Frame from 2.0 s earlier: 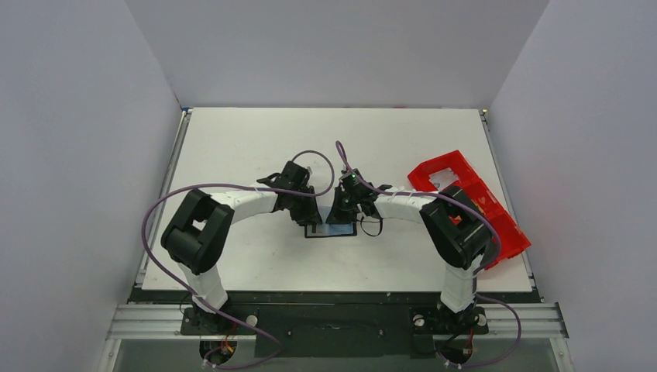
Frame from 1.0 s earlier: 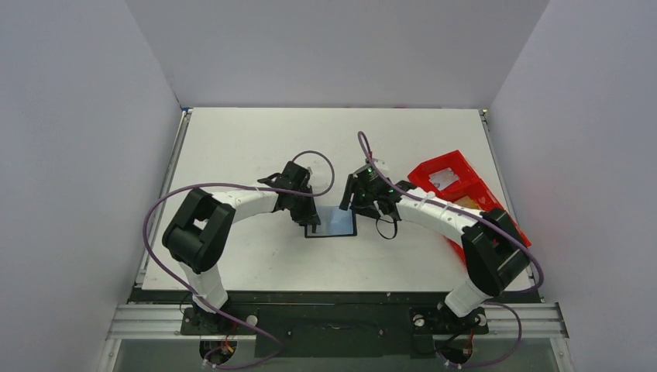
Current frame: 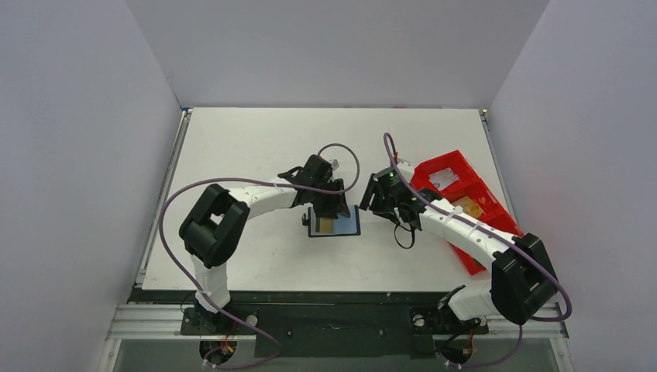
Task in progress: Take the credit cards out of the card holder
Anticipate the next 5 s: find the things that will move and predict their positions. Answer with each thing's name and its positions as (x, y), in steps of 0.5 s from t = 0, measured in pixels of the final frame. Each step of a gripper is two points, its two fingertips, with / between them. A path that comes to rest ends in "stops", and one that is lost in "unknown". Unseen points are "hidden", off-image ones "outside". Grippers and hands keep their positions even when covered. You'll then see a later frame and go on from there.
left gripper: (327, 218)/(347, 216) (332, 218)/(351, 215) (311, 210)/(329, 208) (308, 216)/(318, 214) (306, 220)/(312, 218) (306, 221)/(313, 220) (308, 222)/(315, 221) (309, 222)/(315, 221) stops
right gripper: (361, 208)/(375, 214) (364, 209)/(378, 215) (351, 209)/(365, 215) (340, 212)/(354, 218) (333, 214)/(348, 220) (332, 216)/(346, 222) (330, 218)/(343, 224) (330, 218)/(342, 223) (330, 218)/(341, 222) stops

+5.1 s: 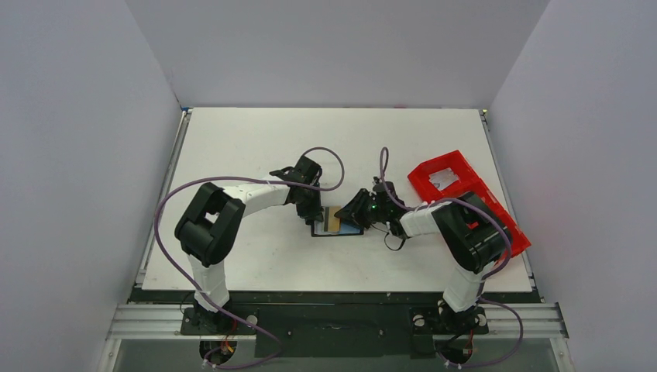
gold credit card with black stripe: (332, 219) (332, 219) (332, 219) (333, 219) (340, 218) (346, 218) (349, 218) (350, 213) (347, 206) (344, 201) (346, 196)
left gripper: (313, 221)/(320, 220) (313, 221)/(320, 220) (313, 221)/(320, 220) (313, 221)/(320, 220) (313, 221)/(320, 220) (313, 220)/(321, 219) (315, 214)/(328, 212) (320, 209)/(335, 205) (329, 210)/(340, 202) (332, 203)/(342, 195) (337, 192)/(341, 189)
right gripper: (335, 215)/(341, 219) (337, 214)/(342, 218) (338, 215)/(342, 218) (340, 215)/(343, 219) (346, 214)/(349, 217) (352, 214)/(355, 217) (356, 212)/(359, 215) (357, 206)/(360, 209) (353, 199)/(356, 202) (350, 195)/(354, 199) (350, 191)/(356, 202)

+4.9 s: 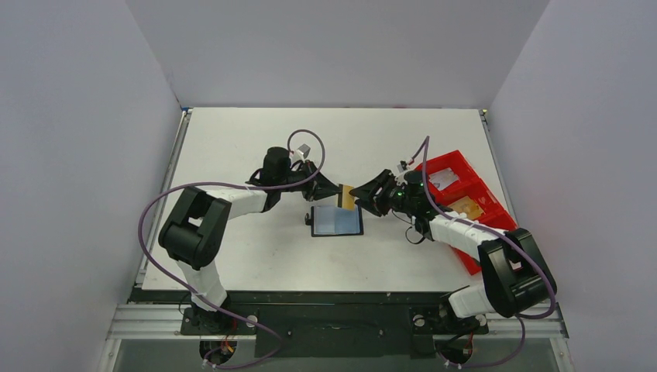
gold credit card with black stripe: (346, 197) (348, 189) (352, 190) (372, 197) (424, 206) (462, 213) (464, 214) (467, 214) (465, 216) (462, 214) hidden
left gripper: (337, 193)/(341, 190) (339, 186)/(343, 183) (338, 188)/(343, 184) (324, 196)/(335, 188) (308, 207)/(322, 202) (309, 210)/(322, 206) (309, 210)/(322, 206) (309, 210)/(322, 206) (309, 210)/(322, 206) (306, 209)/(319, 205) (297, 209)/(310, 205)
right gripper: (351, 191)/(356, 202) (346, 189)/(355, 201) (349, 192)/(352, 196) (369, 198)/(372, 202) (420, 205)/(424, 207) (455, 210)/(460, 209) (457, 212)/(462, 210) (459, 213)/(464, 211) (457, 210)/(467, 212) (437, 191)/(452, 202) (363, 194)/(379, 200)

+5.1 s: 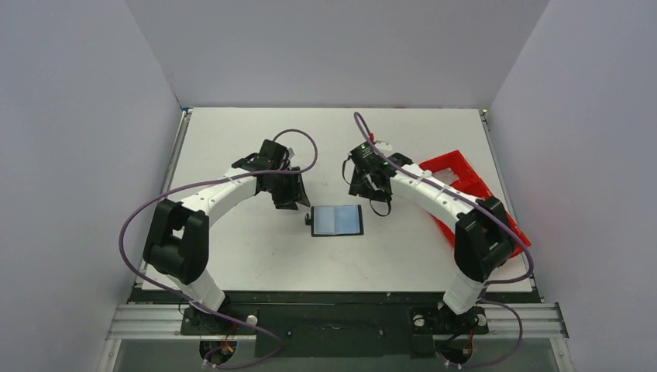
black card holder with blue sleeves: (337, 221) (337, 221) (335, 221) (332, 220) (325, 217) (333, 217) (339, 217) (335, 218) (331, 218) (324, 220) (315, 220)
left gripper: (296, 210)/(309, 206) (298, 216)/(309, 213) (299, 219)/(307, 217) (298, 216)/(303, 216) (297, 207)/(301, 206) (308, 206)/(312, 205) (312, 207)/(316, 206) (310, 206)/(314, 205) (310, 205)/(314, 204) (321, 211)/(329, 209) (324, 222)/(333, 219)
right gripper: (352, 194)/(369, 199) (332, 205)/(350, 209) (332, 208)/(348, 211) (344, 208)/(356, 212) (348, 210)/(357, 213) (350, 212)/(356, 215) (356, 213)/(361, 216) (358, 214)/(363, 217) (352, 214)/(357, 217) (338, 215)/(344, 218) (339, 215)/(347, 219)

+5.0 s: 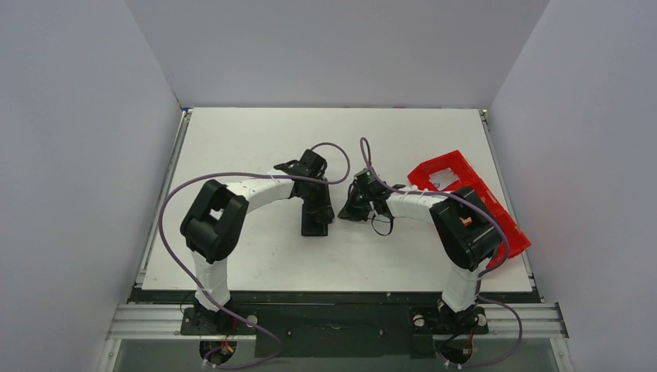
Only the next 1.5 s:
left gripper: (323, 223)/(333, 220) (324, 201)/(339, 198) (310, 177)/(329, 174) (281, 183)/(300, 179)
right gripper: (339, 216)/(346, 219) (345, 208)/(356, 214) (349, 190)/(366, 199) (362, 176)/(379, 186)

